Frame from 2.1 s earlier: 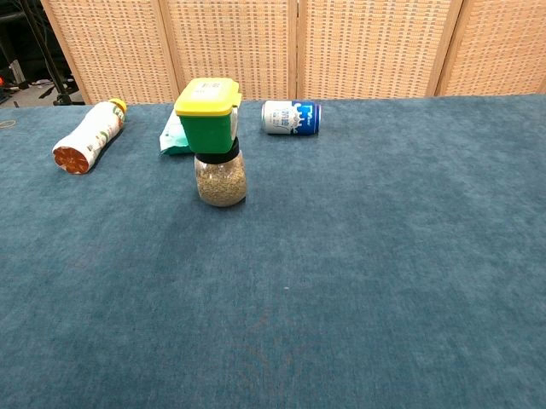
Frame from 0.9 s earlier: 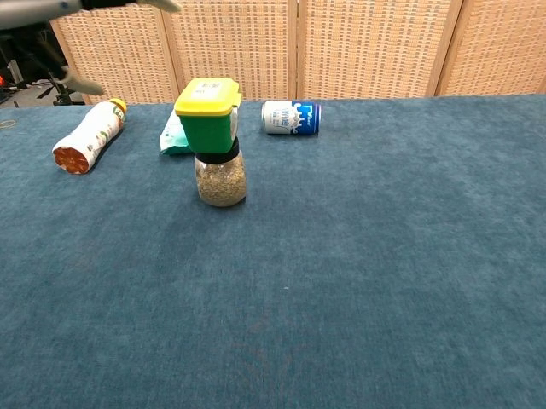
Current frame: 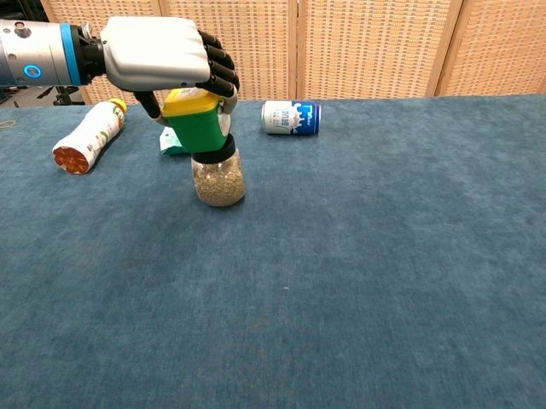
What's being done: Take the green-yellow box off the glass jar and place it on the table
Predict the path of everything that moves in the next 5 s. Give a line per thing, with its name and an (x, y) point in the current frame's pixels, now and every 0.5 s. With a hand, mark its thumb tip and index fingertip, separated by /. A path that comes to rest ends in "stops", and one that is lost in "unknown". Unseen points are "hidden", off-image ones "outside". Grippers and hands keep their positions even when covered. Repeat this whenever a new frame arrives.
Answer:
green box with yellow lid: (198, 116) (183, 72) (73, 65) hidden hidden hidden hidden hidden hidden hidden hidden
five-fingered robot hand: (169, 124)/(227, 112) (156, 87)/(213, 65) (44, 89)/(109, 53) outside outside outside (0, 213)/(17, 164) outside outside outside outside

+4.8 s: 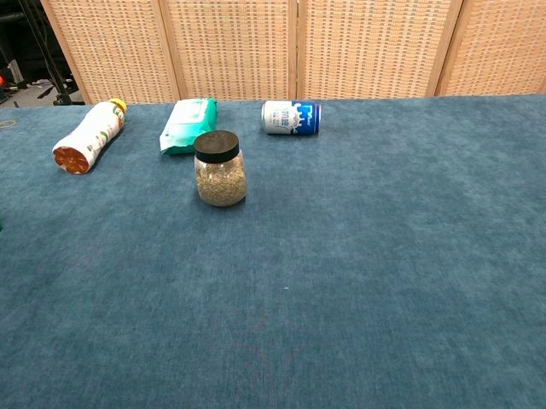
green box with yellow lid: hidden hidden (28, 174) (36, 209) (23, 211) (21, 214) (21, 214) (21, 213) (28, 208) (47, 205) (55, 213)
five-fingered robot hand: outside outside (18, 180)/(24, 133) (25, 218)/(32, 153) (3, 217)/(32, 133) (16, 228)/(65, 149) (29, 234)/(73, 175) (29, 233)/(60, 191) (33, 225)/(57, 187) (48, 212)/(67, 175) (44, 218)/(65, 160)

